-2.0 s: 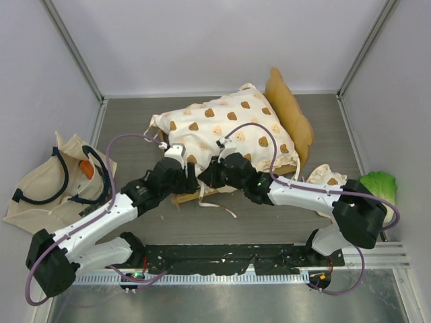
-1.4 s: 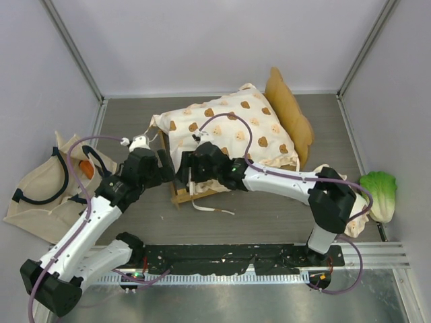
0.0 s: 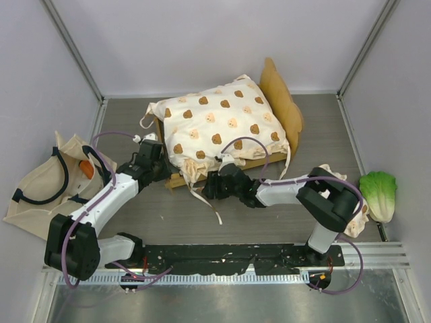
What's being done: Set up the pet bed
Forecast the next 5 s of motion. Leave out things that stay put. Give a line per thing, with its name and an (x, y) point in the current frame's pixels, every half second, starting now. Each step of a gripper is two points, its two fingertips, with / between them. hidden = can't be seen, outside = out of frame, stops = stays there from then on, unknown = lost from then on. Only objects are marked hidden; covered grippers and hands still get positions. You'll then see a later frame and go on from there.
robot's left gripper: (169, 173)/(170, 172) (169, 172)/(170, 172) (169, 172)/(170, 172) (169, 172)/(170, 171) (166, 178)/(176, 175) (159, 185)/(173, 179) (163, 192)/(177, 186) stops
robot's right gripper: (204, 191)/(214, 189) (201, 188)/(209, 186) (200, 184)/(209, 183) (204, 185)/(204, 185) (217, 210)/(217, 210) (221, 222)/(224, 221) (203, 195)/(214, 191) (204, 197)/(204, 197) (188, 216)/(189, 216) (185, 222)/(186, 222) (188, 219)/(193, 216)

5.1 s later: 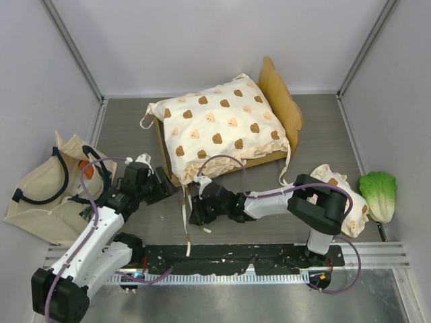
robot's left gripper: (164, 195)/(177, 189) (168, 198)/(177, 193) (180, 202)/(186, 196) (186, 202)/(191, 197) (189, 197)/(189, 197) (189, 196)/(189, 196) (189, 194)/(189, 194) (185, 197)/(190, 192) (189, 207)/(195, 201) (193, 208)/(200, 203) (198, 211)/(202, 208)
robot's right gripper: (190, 222)/(196, 219) (196, 216)/(196, 216) (188, 206)/(188, 206) (186, 206)/(186, 206) (187, 207)/(190, 207) (185, 216)/(193, 213) (186, 213)/(187, 213) (191, 218)/(191, 218) stops

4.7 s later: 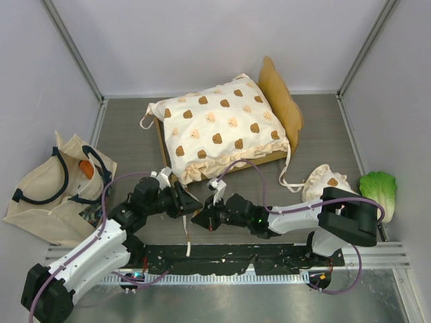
robot's left gripper: (196, 209)/(202, 205) (200, 210)/(201, 210) (192, 211)/(192, 211) (186, 214)/(186, 214) (186, 213)/(186, 213) (186, 211)/(186, 210) (180, 195)/(180, 195) (187, 183)/(187, 183) (188, 180)/(188, 180) (194, 187)/(194, 187) (196, 192)/(196, 192)
robot's right gripper: (192, 219)/(192, 219) (192, 219)/(192, 219) (196, 215)/(202, 210) (187, 192)/(194, 190) (182, 195)/(190, 192) (186, 193)/(186, 193) (190, 196)/(190, 196) (187, 198)/(187, 198) (185, 196)/(185, 196) (184, 194)/(184, 194) (186, 196)/(192, 193)

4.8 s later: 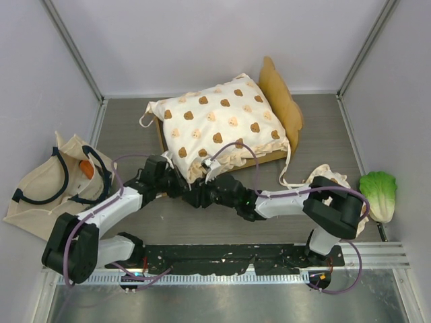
robot's left gripper: (195, 190)/(195, 190) (197, 193)/(197, 193) (193, 192)/(193, 192) (190, 190)/(190, 190) (190, 190)/(190, 190) (186, 178)/(186, 178) (189, 177)/(189, 177) (193, 185)/(193, 185) (199, 194)/(199, 194) stops
robot's right gripper: (183, 196)/(188, 194) (198, 195)/(205, 193) (196, 193)/(203, 190) (195, 190)/(200, 188) (199, 190)/(199, 189) (194, 196)/(194, 196) (184, 194)/(184, 194) (182, 194)/(182, 194) (191, 198)/(193, 196) (198, 193)/(205, 191) (197, 208)/(205, 206)

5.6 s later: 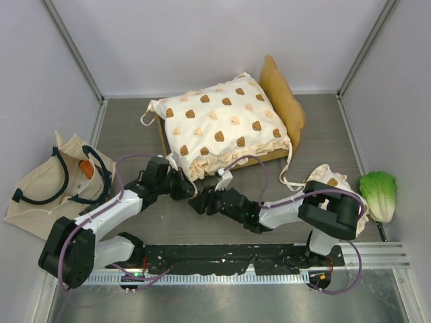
robot's left gripper: (200, 193)/(200, 193) (198, 192)/(198, 192) (196, 193)/(198, 193) (178, 196)/(188, 192) (161, 203)/(175, 197) (164, 197)/(172, 192) (170, 194)/(170, 194) (171, 194)/(171, 194) (169, 197)/(169, 197) stops
robot's right gripper: (189, 201)/(197, 199) (190, 197)/(192, 197) (191, 199)/(192, 199) (199, 201)/(200, 201) (204, 200)/(204, 200) (202, 200)/(203, 200) (202, 200)/(203, 200) (202, 202)/(203, 201) (202, 204)/(203, 204) (201, 202)/(202, 202) (197, 200)/(199, 199)

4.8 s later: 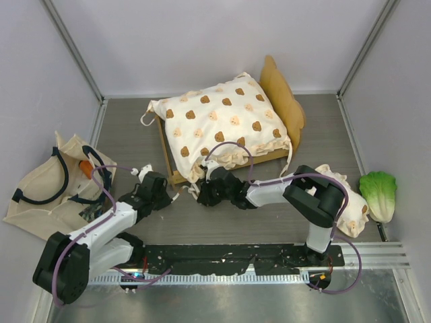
robot's left gripper: (169, 199)/(169, 199) (168, 198)/(168, 198) (167, 199)/(168, 199) (167, 199)/(167, 199) (167, 199)/(167, 199) (166, 199)/(166, 199) (159, 197)/(159, 197) (131, 182)/(131, 182) (143, 190)/(155, 181) (164, 197)/(182, 195) (164, 197)/(184, 196)
robot's right gripper: (198, 201)/(200, 200) (195, 201)/(199, 199) (194, 202)/(199, 199) (197, 204)/(201, 200) (202, 203)/(202, 202) (213, 199)/(213, 198) (220, 188)/(220, 188) (223, 186)/(223, 186) (221, 191)/(222, 191) stops

